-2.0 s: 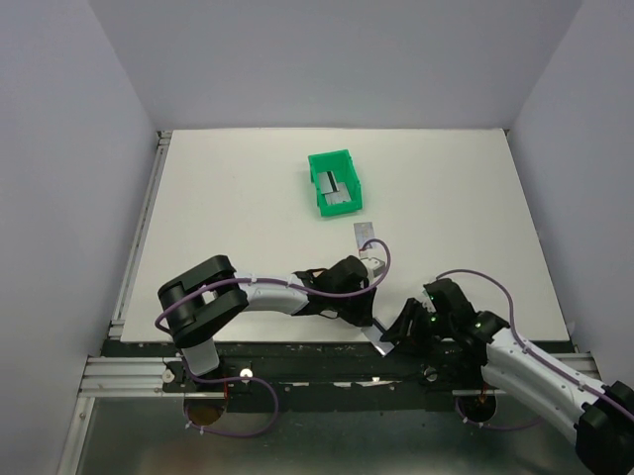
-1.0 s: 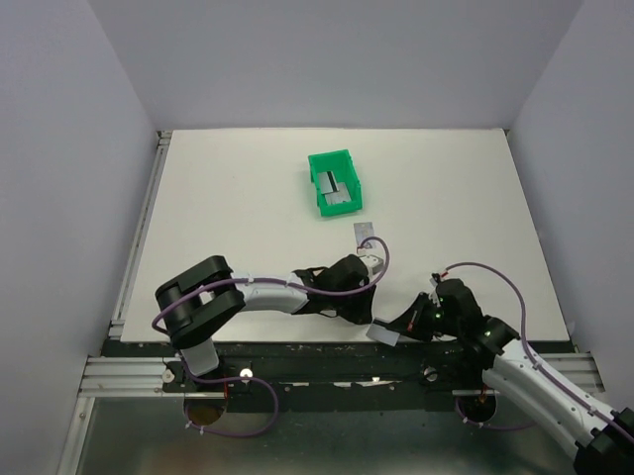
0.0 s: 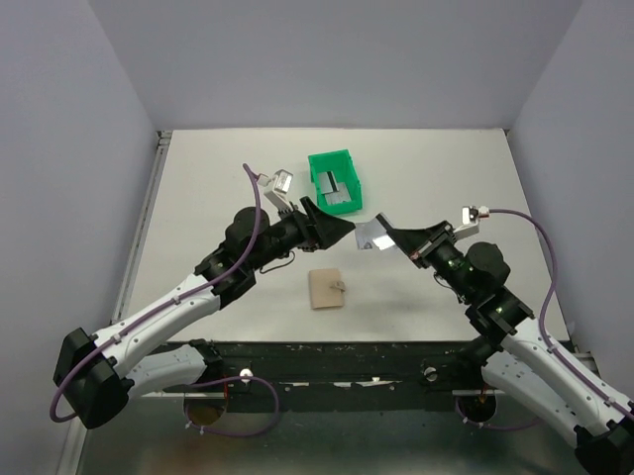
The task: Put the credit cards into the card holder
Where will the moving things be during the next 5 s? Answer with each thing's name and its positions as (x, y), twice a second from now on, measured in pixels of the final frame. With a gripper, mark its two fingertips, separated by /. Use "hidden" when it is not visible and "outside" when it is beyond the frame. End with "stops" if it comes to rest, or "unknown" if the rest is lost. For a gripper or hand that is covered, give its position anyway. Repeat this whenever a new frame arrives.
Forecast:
grey credit card with black stripe: (381, 232) (372, 223) (368, 224) (372, 240) (375, 256) (369, 273) (370, 274) (373, 270) (378, 260) (382, 251) (370, 263)
robot's left gripper: (339, 225)/(353, 224) (347, 223)/(357, 222) (355, 222)/(360, 222) (361, 225)/(361, 225) (371, 251)/(371, 251) (368, 264)/(368, 264) (368, 265)/(368, 265) (372, 262)/(372, 262) (357, 242)/(362, 252) (313, 248)/(327, 250) (303, 282)/(304, 282)
robot's right gripper: (390, 229)/(390, 229) (380, 219)/(380, 219) (369, 224)/(369, 224) (369, 230)/(372, 230) (382, 251)/(389, 237) (381, 274)/(384, 261) (376, 275)/(377, 265) (374, 273)/(374, 268) (380, 257)/(380, 257) (382, 252)/(382, 252) (340, 272)/(340, 272)

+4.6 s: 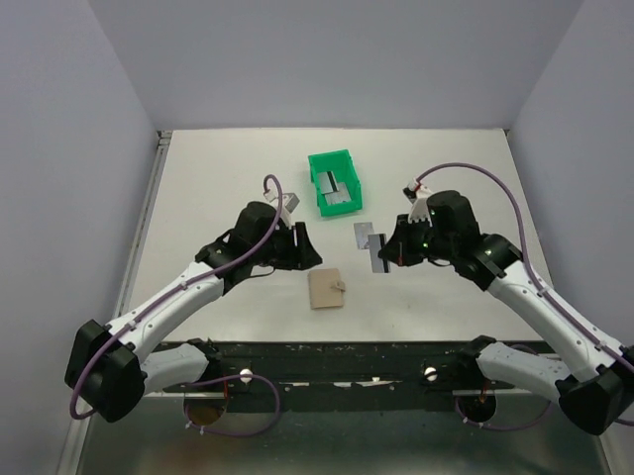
grey credit card with black stripe: (379, 253) (368, 264) (357, 275) (352, 285) (351, 288) (344, 289) (338, 284) (330, 281) (330, 283) stops
robot's left gripper: (308, 258)/(321, 259) (304, 282)/(304, 282) (305, 281)/(305, 281) (314, 278)/(314, 278) (315, 282)/(315, 282) (310, 291)/(310, 291) (312, 291)/(312, 291) (322, 293)/(322, 293) (323, 294)/(323, 294) (318, 295)/(318, 295) (287, 285)/(287, 285)
robot's right gripper: (379, 254)/(379, 254) (335, 271)/(335, 271) (334, 276)/(334, 276) (352, 278)/(352, 278) (351, 288)/(351, 288) (343, 288)/(343, 288) (338, 284)/(338, 284) (325, 281)/(325, 281) (326, 285)/(326, 285) (330, 286)/(330, 286) (331, 287)/(331, 287)

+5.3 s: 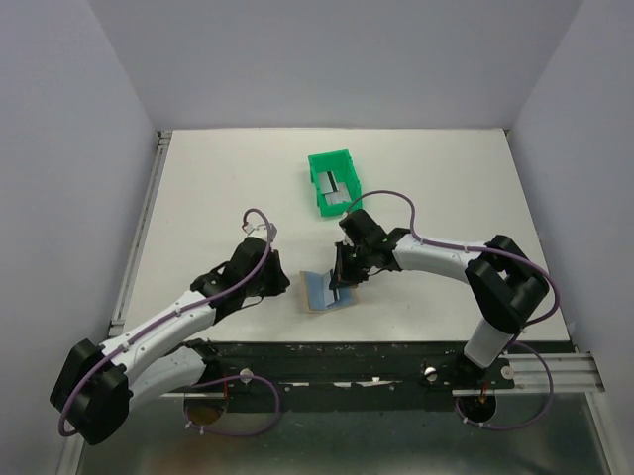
grey credit card with black stripe: (332, 287) (332, 287) (332, 287) (332, 287) (332, 287) (332, 287) (334, 287) (339, 286) (355, 280) stops
robot's left gripper: (289, 281)/(289, 281) (307, 276)/(307, 276) (308, 284)/(308, 284) (307, 285)/(307, 285) (309, 287)/(309, 287) (313, 288)/(313, 288) (324, 287)/(324, 287) (330, 289)/(330, 289) (333, 290)/(333, 290) (334, 290)/(334, 290) (332, 285)/(332, 285)
robot's right gripper: (332, 287)/(332, 287) (332, 287)/(332, 287) (332, 287)/(332, 287) (332, 287)/(332, 287) (332, 287)/(332, 287) (332, 287)/(332, 287) (330, 288)/(330, 288) (334, 288)/(334, 288) (356, 280)/(356, 280) (349, 282)/(349, 282) (351, 289)/(351, 289)

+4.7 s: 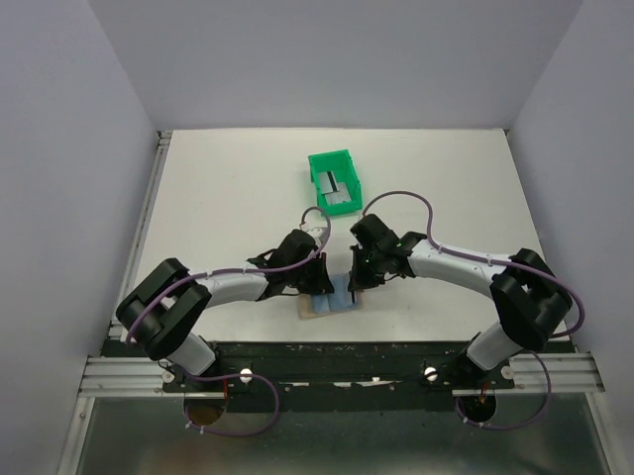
grey credit card with black stripe: (353, 287) (354, 283) (355, 279) (337, 286) (339, 292) stops
robot's left gripper: (334, 290)/(334, 290) (328, 288)/(328, 288) (320, 297)/(320, 297) stops
robot's right gripper: (350, 289)/(350, 289) (351, 289)/(351, 289) (359, 281)/(359, 281) (333, 284)/(333, 284) (340, 293)/(340, 293) (342, 294)/(342, 294) (341, 292)/(341, 292) (340, 292)/(340, 292) (346, 295)/(346, 295) (343, 293)/(343, 293) (341, 294)/(341, 294)

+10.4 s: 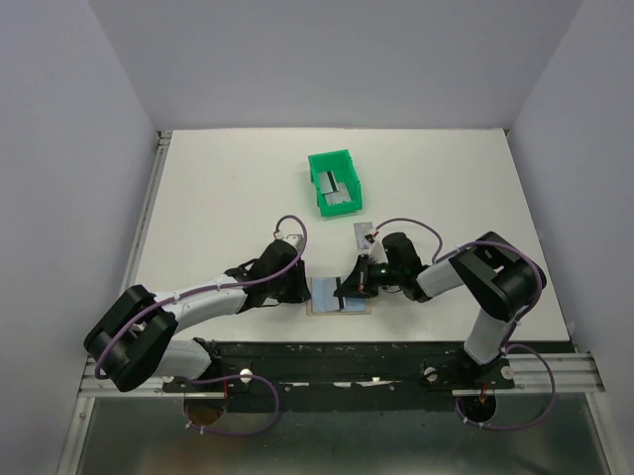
grey credit card with black stripe: (334, 294) (334, 294) (334, 294) (343, 294) (356, 294) (367, 296) (368, 296) (368, 296) (367, 296) (362, 296) (357, 297)
tan card holder with blue lining: (339, 296) (339, 296) (341, 296) (349, 295) (362, 295) (373, 297) stops
robot's left gripper: (305, 295)/(310, 295) (309, 295)/(310, 295) (311, 294)/(311, 294) (312, 294)/(312, 294) (313, 294)/(313, 294) (314, 294)/(314, 294) (315, 294)/(315, 294) (322, 294)/(322, 294) (340, 299)/(340, 299) stops
robot's right gripper: (335, 294)/(335, 294) (334, 294)/(334, 294) (335, 294)/(337, 295) (340, 290)/(348, 293) (347, 291)/(360, 294) (358, 293)/(373, 295) (367, 293)/(382, 294) (368, 295)/(380, 296) (365, 296)/(376, 297) (362, 296)/(371, 297) (354, 298)/(362, 298)

